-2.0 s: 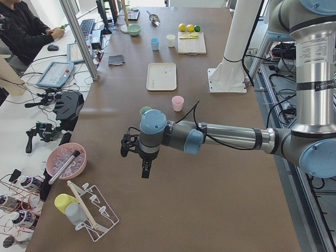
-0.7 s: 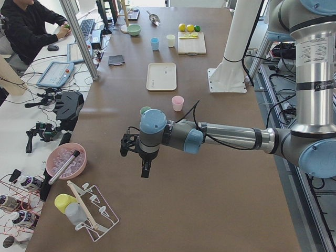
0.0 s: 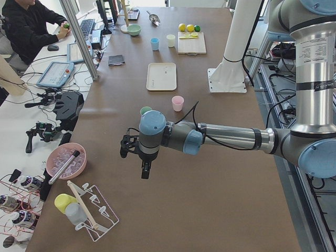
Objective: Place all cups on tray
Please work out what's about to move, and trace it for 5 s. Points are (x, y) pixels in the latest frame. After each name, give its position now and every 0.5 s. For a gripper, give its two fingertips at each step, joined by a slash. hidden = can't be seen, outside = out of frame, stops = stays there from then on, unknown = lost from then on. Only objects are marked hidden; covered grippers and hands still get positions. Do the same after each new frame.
robot's left gripper: (145, 176)/(147, 157) (144, 176)/(147, 158) (140, 173)/(143, 155) (138, 159)/(140, 141) (143, 136)/(144, 121) (154, 121)/(154, 108) (164, 113)/(163, 100) (167, 111)/(166, 98) (171, 110)/(170, 98) (174, 108)/(174, 97) (177, 108)/(177, 97)
robot's right gripper: (166, 5)/(168, 1) (166, 5)/(168, 1) (164, 3)/outside (162, 4)/outside (163, 10)/(163, 6) (161, 20)/(162, 16) (163, 30)/(163, 25) (168, 36)/(167, 31) (171, 39)/(170, 34) (171, 39)/(171, 37) (170, 39)/(170, 39)

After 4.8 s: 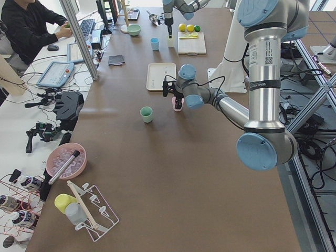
pink cup: (178, 103) (178, 103) (178, 103) (177, 102) (175, 97) (174, 87) (173, 80) (172, 74) (171, 74) (170, 76) (169, 78)
cream cup: (171, 40) (169, 39) (167, 37) (166, 39) (166, 48) (165, 58) (164, 63) stops
green handheld tool: (68, 26) (67, 27) (66, 28) (65, 29) (64, 28) (62, 28) (61, 27) stops
robot's left gripper: (176, 108)/(176, 97) (179, 108)/(178, 98) (177, 109)/(177, 100) (176, 109)/(176, 106) (176, 103)/(176, 102) (174, 93)/(174, 92) (173, 82)/(172, 81) (173, 76)/(172, 76) (170, 81)/(170, 80) (169, 81)/(168, 81) (169, 83)/(167, 74)
robot's right gripper: (171, 39)/(171, 39) (168, 37)/(168, 37) (167, 34)/(167, 34) (166, 36)/(166, 36) (168, 46)/(168, 46) (166, 56)/(166, 56) (164, 63)/(164, 61) (158, 51)/(159, 47) (152, 35)/(153, 31) (149, 31)/(151, 27) (152, 37)/(153, 32)

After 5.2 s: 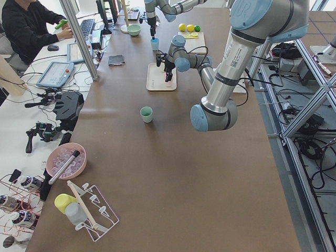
green cup: (146, 114) (146, 114) (146, 114) (146, 114) (146, 114) (147, 114) (148, 112) (145, 102) (142, 93) (146, 88) (153, 80)
blue cup: (155, 44) hidden hidden (150, 36) (150, 37) (149, 41) (148, 46) (151, 57) (153, 64) hidden hidden
robot's left gripper: (166, 82)/(165, 72) (154, 79)/(155, 69) (140, 92)/(143, 81) (134, 115)/(139, 104) (138, 124)/(141, 112) (145, 125)/(147, 114) (148, 116)/(149, 115) (145, 104)/(145, 103) (142, 98)/(142, 97) (143, 91)/(143, 91) (153, 84)/(153, 84)
robot's right gripper: (154, 40)/(155, 35) (155, 44)/(155, 41) (153, 40)/(154, 40) (151, 35)/(151, 35) (151, 35)/(151, 35) (152, 40)/(152, 39) (148, 44)/(148, 44) (149, 56)/(149, 56) (155, 63)/(155, 63) (150, 60)/(151, 57) (145, 48)/(147, 43)

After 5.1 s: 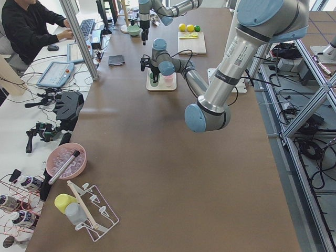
robot's left gripper: (154, 83)/(154, 83) (155, 82)/(155, 82) (152, 84)/(153, 80) (144, 89)/(147, 80) (125, 100)/(129, 89) (117, 123)/(123, 112) (115, 153)/(122, 138) (122, 164)/(129, 147) (125, 167)/(131, 150) stops
robot's right gripper: (145, 46)/(147, 41) (143, 40)/(145, 36) (144, 37)/(146, 32) (147, 31)/(149, 26) (153, 23)/(155, 19) (158, 17)/(159, 13) (162, 12)/(162, 9) (162, 12)/(163, 8) (163, 9)/(164, 5) (163, 6)/(164, 3) (163, 6)/(164, 2)

